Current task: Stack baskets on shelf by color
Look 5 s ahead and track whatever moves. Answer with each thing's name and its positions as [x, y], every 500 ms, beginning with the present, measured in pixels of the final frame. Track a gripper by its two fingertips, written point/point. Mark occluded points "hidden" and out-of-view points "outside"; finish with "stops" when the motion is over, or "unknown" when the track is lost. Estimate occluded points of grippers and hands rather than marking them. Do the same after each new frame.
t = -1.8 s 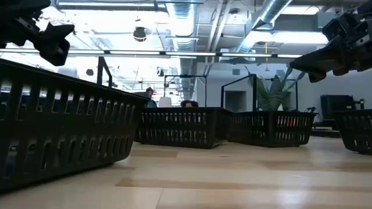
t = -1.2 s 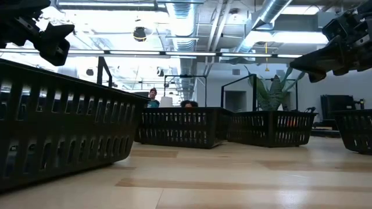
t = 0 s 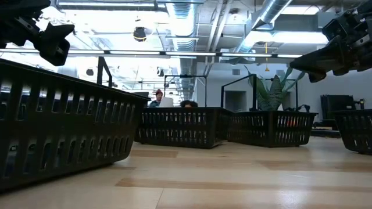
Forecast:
black slotted plastic basket: [271, 129] [271, 129] [271, 129] [271, 129] [271, 129] [271, 129] [271, 129] [271, 129] [265, 115] [243, 92] [189, 81]
robot's left gripper: [71, 26]/[49, 3] [76, 25]/[57, 4] [88, 30]/[82, 8] [89, 36]/[85, 15] [88, 33]/[83, 11] outside outside [74, 2]/outside [73, 5]/outside [72, 7]/outside [72, 7]/outside
robot's right gripper: [294, 63]/[289, 66] [294, 63]/[289, 66] [290, 65]/[286, 68] [287, 53]/[284, 61] [285, 44]/[283, 54] outside/[285, 4] [280, 52]/[285, 57] [270, 110]/[283, 113] [280, 130]/[282, 130] [252, 78]/[252, 79] [198, 83]/[199, 83]

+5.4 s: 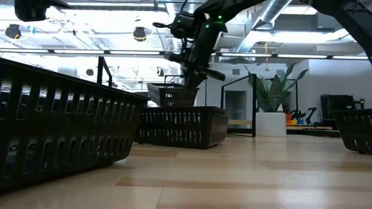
black slotted plastic basket: [173, 96] [172, 99] [171, 103] [171, 106] hidden hidden hidden hidden hidden hidden hidden
black slotted plastic basket: [180, 127] [181, 127] [182, 126] [183, 126] [176, 112] [176, 112] [177, 113] [180, 112] [183, 111] [186, 101] [194, 102]
robot's right gripper: [183, 94]/[184, 95] [175, 99]/[182, 102] [191, 54]/[200, 62] [184, 110]/[191, 113] [193, 111]/[195, 112] [187, 35]/[190, 50] [173, 65]/[176, 87] [172, 52]/[177, 73] [181, 83]/[184, 97] [186, 79]/[186, 80] [201, 95]/[200, 95]

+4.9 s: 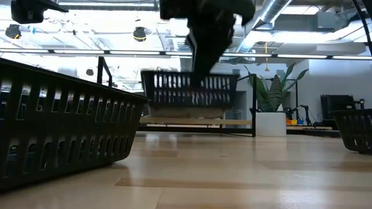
black slotted plastic basket: [190, 95] [209, 128] [209, 128] [211, 127] [237, 122] [206, 56] [181, 50] [174, 70] [168, 74] [166, 78] [168, 84]
robot's right gripper: [198, 87]/[196, 87] [194, 101]/[195, 106] [262, 82]/[235, 87] [269, 118]/[239, 116] [272, 122]/[267, 122] outside/[220, 0] [177, 50]/[177, 50] [169, 59]/[169, 59] [166, 72]/[165, 72] [167, 73]/[166, 72] [170, 74]/[168, 72]

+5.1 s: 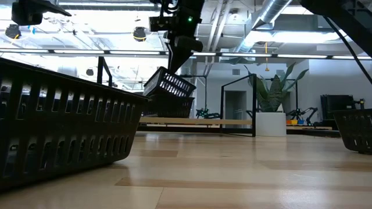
black slotted plastic basket: [169, 86] [167, 103] [170, 105] stops
black slotted plastic basket: [367, 132] [367, 132] [367, 132] [367, 132] [367, 132] [367, 132] [314, 119] [223, 43] [182, 39] [174, 52] [171, 63]
robot's right gripper: [170, 74]/[169, 72] [170, 64]/[169, 62] [187, 71]/[188, 70] [260, 48]/[264, 51] [363, 63]/outside [368, 124]/outside [303, 118]/[304, 118] outside [185, 25]/[184, 25] [178, 64]/[177, 64] [174, 67]/[173, 67]

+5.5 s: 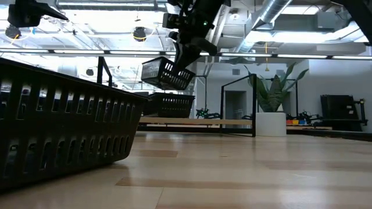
black slotted plastic basket: [172, 107] [172, 107] [172, 107] [172, 107] [172, 107] [172, 107] [165, 106] [155, 106] [152, 106] [144, 106] [142, 106]
black slotted plastic basket: [170, 105] [171, 105] [171, 105] [171, 105] [171, 105] [171, 105] [165, 105] [155, 104] [152, 104] [143, 104] [142, 104]
black slotted plastic basket: [167, 74] [169, 80] [170, 86] [169, 92] [170, 103] [170, 103] [164, 103] [155, 102] [152, 102] [143, 102] [142, 102]
robot's right gripper: [174, 72]/[173, 71] [175, 73]/[173, 71] [176, 74]/[173, 71] [172, 59]/[171, 57] [183, 87]/[183, 85] [192, 78]/[194, 76] [189, 99]/[192, 98] [184, 92]/[187, 91] [173, 100]/[177, 100] [165, 89]/[168, 89] [149, 68]/[152, 71]

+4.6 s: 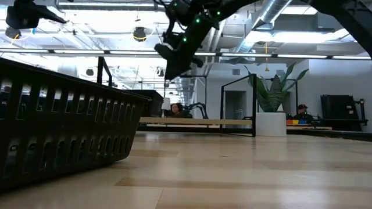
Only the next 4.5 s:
black slotted plastic basket: [61, 124] [61, 124] [61, 124] [61, 124] [61, 124] [61, 124] [61, 124] [67, 122] [74, 120] [81, 117]
robot's left gripper: [66, 22]/[72, 3] [66, 23]/[72, 4] [66, 23]/[72, 4] [66, 23]/[72, 4] [66, 23]/[72, 4] [66, 23]/[72, 4] [65, 23]/[72, 4] [65, 23]/[71, 4] [60, 22]/[64, 1] [57, 21]/[60, 0]
robot's right gripper: [165, 79]/[169, 79] [143, 64]/[146, 67] [141, 85]/[144, 86] [162, 94]/[164, 95] [170, 80]/[173, 80] [175, 89]/[179, 90] [168, 84]/[172, 85] [140, 43]/[144, 49] [98, 90]/[118, 102] [149, 124]/[150, 124]

